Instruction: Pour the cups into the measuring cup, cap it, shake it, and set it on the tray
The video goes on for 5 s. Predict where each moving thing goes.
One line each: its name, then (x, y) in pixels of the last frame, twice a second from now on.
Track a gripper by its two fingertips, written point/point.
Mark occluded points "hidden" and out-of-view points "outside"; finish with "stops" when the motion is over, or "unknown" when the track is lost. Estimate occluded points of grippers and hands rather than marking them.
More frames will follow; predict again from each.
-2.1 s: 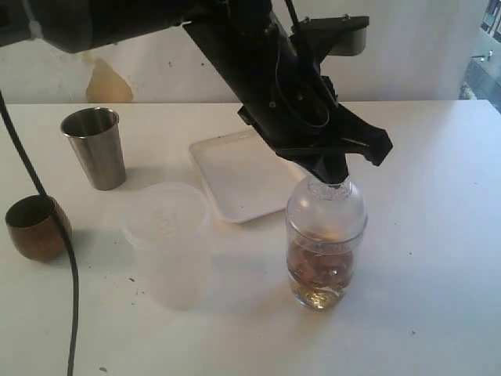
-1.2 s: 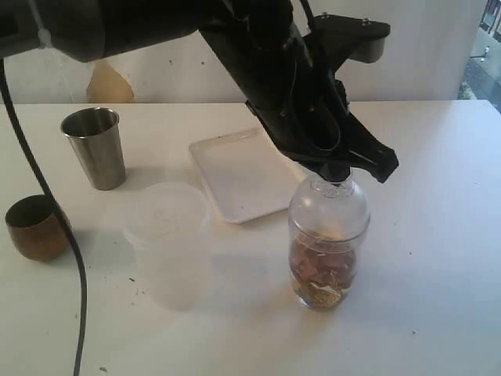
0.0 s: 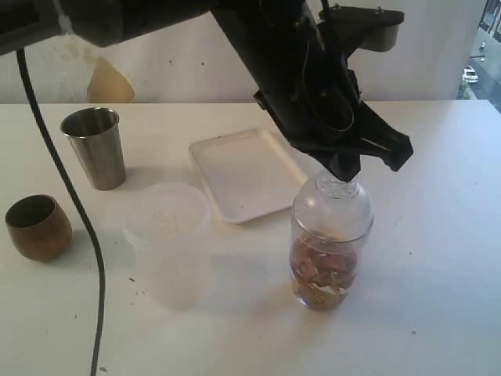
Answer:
robot's left gripper: (354, 177)/(354, 177) (353, 178)/(353, 178) (354, 179)/(354, 179) (352, 151)/(352, 151) (348, 160)/(348, 160) (364, 176)/(364, 176) (363, 162)/(364, 162) (366, 73)/(366, 73) (151, 38)/(151, 38) outside outside

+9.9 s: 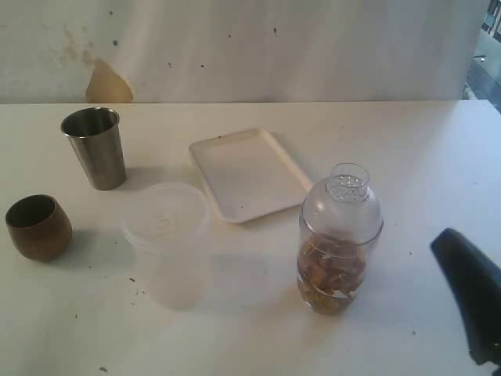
clear shaker with strainer lid: (338, 239) (338, 239) (338, 238) (338, 232) (336, 229) (331, 225) (337, 187) (346, 140) (347, 130) (337, 142) (315, 161)
robot's right gripper: (438, 236)/outside (345, 290)/(409, 242) (316, 280)/(369, 240) (296, 259)/(342, 221) (284, 256)/(329, 218) (288, 249)/(328, 218) (297, 164)/(347, 141) (287, 145)/(340, 126) (286, 152)/(342, 131) (279, 167)/(336, 140) (272, 184)/(325, 144)

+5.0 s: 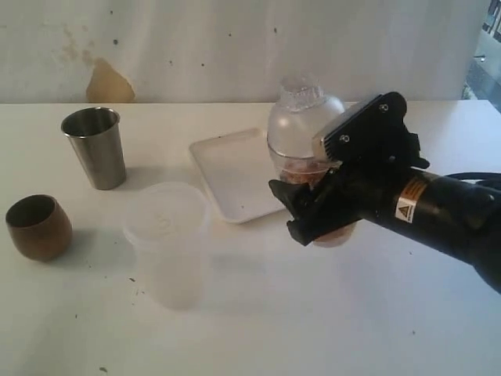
clear shaker with strainer lid: (315, 161) (277, 140) (273, 168) (265, 155) (258, 149) (248, 144) (241, 140) (236, 136) (234, 133) (231, 129) (231, 128)
robot's right gripper: (272, 184)/(325, 144) (251, 174)/(291, 120) (257, 205)/(284, 147) (257, 179)/(272, 116) (251, 186)/(257, 122) (249, 173)/(247, 107) (248, 177)/(239, 114) (245, 168)/(229, 106) (239, 155)/(221, 94) (240, 151)/(218, 92) (238, 146)/(215, 88)

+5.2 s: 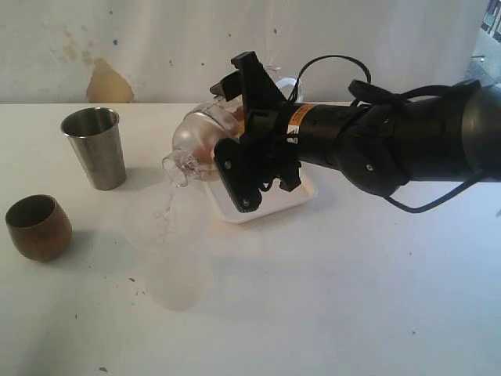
clear shaker with strainer lid: (231, 128) (226, 122) (225, 121) (225, 118) (224, 115) (224, 115) (224, 115) (224, 113) (223, 110) (222, 105) (221, 101)
robot's right gripper: (238, 146)/(215, 88) (234, 140)/(206, 85) (235, 137)/(204, 85) (232, 131)/(201, 79) (232, 130)/(200, 78) (232, 130)/(200, 78) (231, 129)/(200, 77) (232, 130)/(200, 78) (232, 124)/(196, 77) (234, 121)/(193, 79) (230, 110)/(187, 72)

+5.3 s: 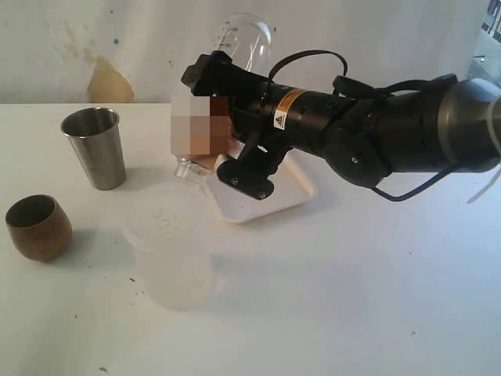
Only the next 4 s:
clear shaker with strainer lid: (221, 99) (214, 97) (203, 100) stops
robot's right gripper: (231, 109)/(185, 74) (222, 108)/(178, 69) (212, 110)/(165, 74) (212, 108)/(162, 78) stops

